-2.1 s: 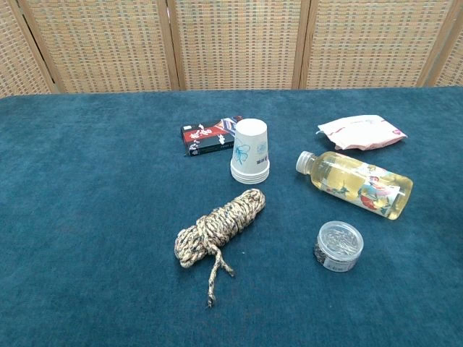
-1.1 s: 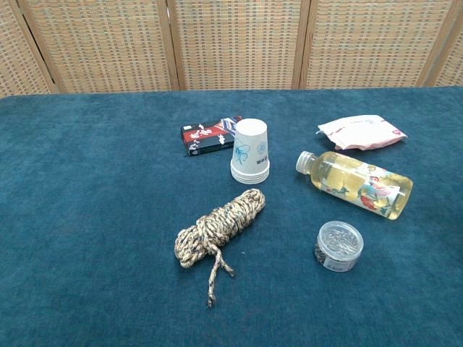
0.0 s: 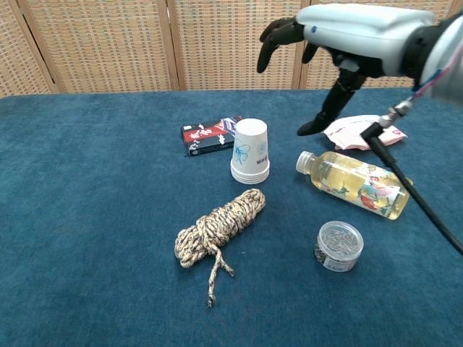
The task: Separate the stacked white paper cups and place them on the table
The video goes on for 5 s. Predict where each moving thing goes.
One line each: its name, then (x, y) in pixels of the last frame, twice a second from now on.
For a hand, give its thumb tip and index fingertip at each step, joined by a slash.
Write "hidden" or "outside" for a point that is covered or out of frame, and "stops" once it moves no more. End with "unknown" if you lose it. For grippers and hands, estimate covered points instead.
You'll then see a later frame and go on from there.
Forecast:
stack of white paper cups: (250, 150) (250, 150) (250, 150) (250, 150) (251, 150) (252, 138) (251, 99) (246, 44) (234, 19) (230, 13) (234, 8)
single white paper cup: (250, 155) (250, 155) (250, 155) (250, 155) (251, 154) (251, 143) (249, 104) (242, 48) (228, 22) (224, 16) (228, 10)
right robot hand: (299, 132)/(260, 71) (256, 137)/(224, 91) (253, 140)/(225, 102) (259, 144)/(233, 111) (259, 151)/(238, 120) (259, 141)/(244, 110) (259, 99)/(249, 67) (257, 37)/(250, 11) (248, 5)/(246, 0) (245, 0)/(244, 0) (248, 0)/(248, 0)

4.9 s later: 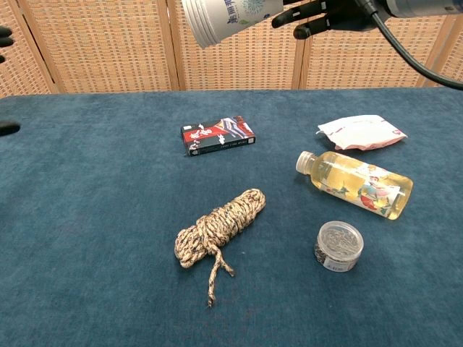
stack of white paper cups: (234, 6) (234, 12) (234, 24) (235, 30) (236, 31) (236, 34) (239, 36) (240, 38) (241, 40) (243, 41) (247, 40)
single white paper cup: (228, 9) (228, 14) (228, 27) (229, 32) (230, 33) (230, 36) (233, 38) (234, 41) (235, 42) (237, 43) (231, 44)
left robot hand: (18, 127)/(11, 32) (77, 75)/(82, 38) (114, 76)/(115, 49) (136, 64)/(136, 45) (157, 63)/(159, 47) (174, 66)/(175, 49) (192, 65)/(193, 50) (201, 64)/(201, 53) (206, 61)/(204, 54) (209, 62)/(206, 55) (203, 64)/(201, 56)
right robot hand: (248, 0)/(247, 0) (249, 0)/(248, 0) (250, 8)/(250, 0) (250, 14)/(251, 0) (251, 16)/(253, 0) (251, 18)/(253, 1) (255, 21)/(256, 2) (256, 23)/(257, 5) (258, 25)/(259, 7) (259, 27)/(261, 8) (262, 27)/(264, 7)

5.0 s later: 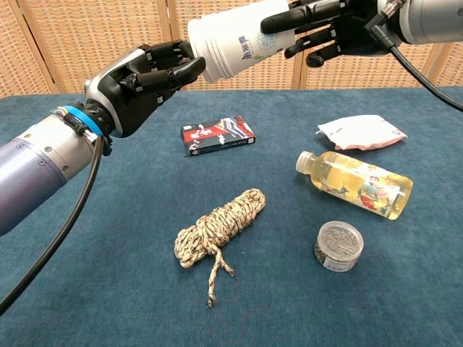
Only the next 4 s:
stack of white paper cups: (247, 40) (259, 36) (290, 45) (344, 67) (394, 94) (415, 121) (381, 143) (360, 147) (360, 147)
single white paper cup: (231, 44) (203, 47) (155, 55) (118, 101) (93, 130) (75, 177) (75, 191) stops
left robot hand: (203, 64)/(201, 56) (179, 67)/(176, 58) (133, 74)/(130, 62) (95, 117)/(90, 104) (71, 146)/(67, 135) (58, 153)/(75, 118) (22, 157)/(43, 88) (0, 163)/(10, 85) outside
right robot hand: (262, 27)/(264, 7) (273, 21)/(276, 4) (304, 35)/(311, 16) (357, 66)/(365, 33) (402, 98)/(409, 62) (424, 127)/(423, 92) (448, 135)/(435, 77) (462, 137)/(453, 74) outside

